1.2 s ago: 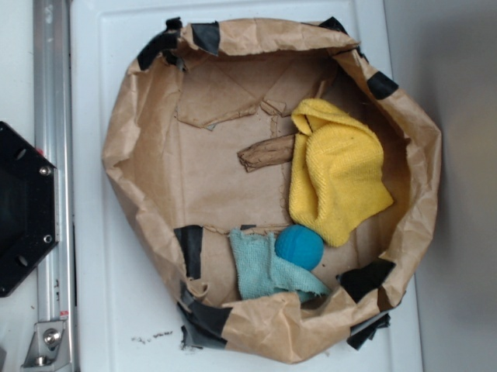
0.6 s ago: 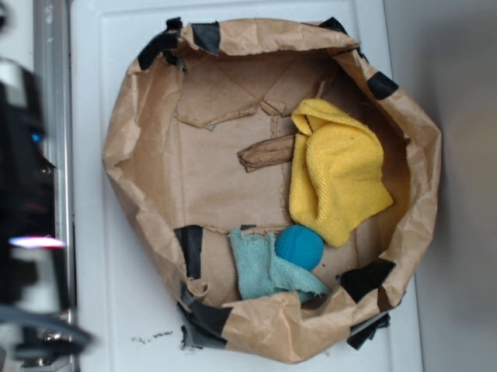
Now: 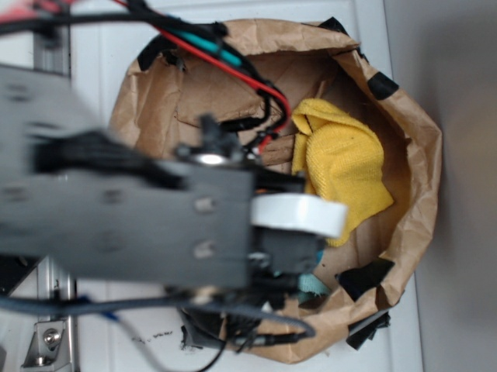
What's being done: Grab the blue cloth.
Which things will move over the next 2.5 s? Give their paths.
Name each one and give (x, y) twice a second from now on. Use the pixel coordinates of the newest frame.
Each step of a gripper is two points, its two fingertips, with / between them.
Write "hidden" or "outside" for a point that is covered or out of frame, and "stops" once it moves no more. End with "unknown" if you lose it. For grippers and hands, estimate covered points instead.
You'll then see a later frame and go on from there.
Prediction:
light blue cloth: (270, 270) (271, 270) (272, 272) (279, 275) (287, 279) (289, 281)
blue ball: (299, 247) (299, 247) (299, 249) (302, 250) (307, 250) (311, 249)
black robot gripper: (237, 288)/(242, 174) (267, 256)/(276, 165) (261, 276)/(276, 194) (259, 290)/(278, 224) (257, 285)/(268, 243) (252, 281)/(257, 256)

